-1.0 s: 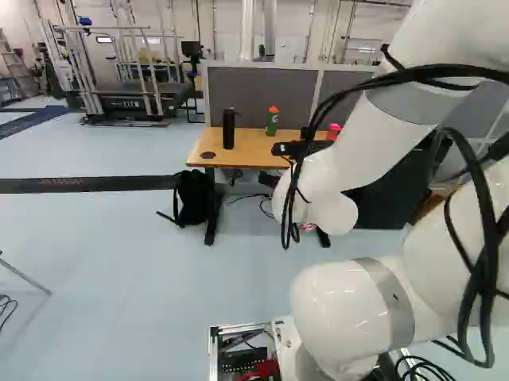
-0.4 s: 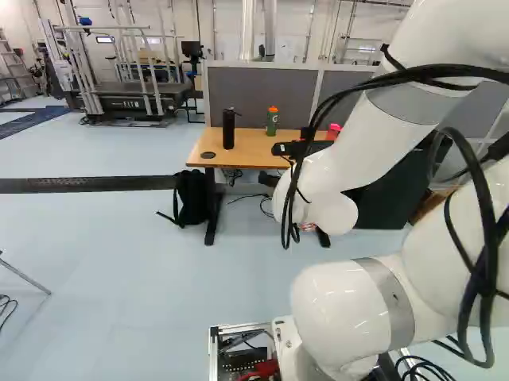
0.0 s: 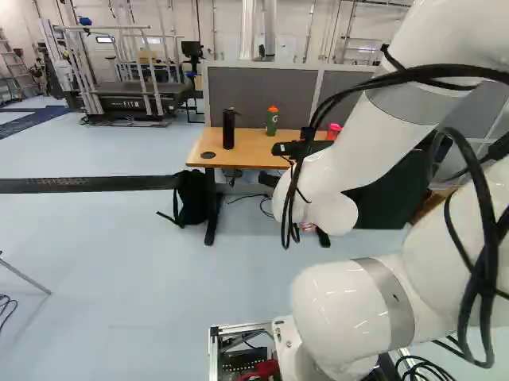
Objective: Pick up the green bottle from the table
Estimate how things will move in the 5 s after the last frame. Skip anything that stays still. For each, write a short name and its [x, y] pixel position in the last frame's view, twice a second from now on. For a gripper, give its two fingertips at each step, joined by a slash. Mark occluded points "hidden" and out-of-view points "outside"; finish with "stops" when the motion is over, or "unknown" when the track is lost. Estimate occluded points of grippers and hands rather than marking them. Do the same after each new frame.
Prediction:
green bottle with orange cap: [272, 121] [271, 122] [274, 127] [269, 132] [258, 139] [259, 147] stops
robot's right gripper: [260, 170]/[295, 169] [260, 170]/[295, 169] [260, 170]/[295, 169] [260, 170]/[295, 169] [260, 170]/[295, 169] [260, 170]/[295, 169] [256, 166]/[290, 165] [254, 160]/[286, 159] [252, 154]/[283, 153] [253, 151]/[282, 150] [254, 149]/[281, 149]

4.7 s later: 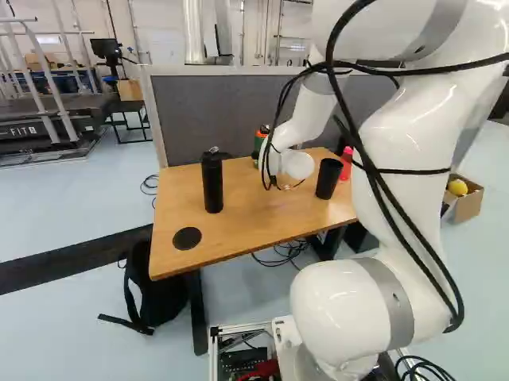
green bottle with orange cap: [262, 149] [262, 149] hidden hidden hidden hidden [261, 140] [263, 139] [265, 141] [269, 146] [276, 156]
robot's right gripper: [254, 151]/[282, 151] [254, 148]/[280, 148] [247, 148]/[272, 147] [250, 146]/[264, 146] [251, 146]/[261, 145] [248, 141]/[259, 140] [248, 138]/[260, 137] [250, 135]/[263, 134] [251, 137]/[264, 136] [256, 143]/[269, 142] [263, 155]/[277, 155]

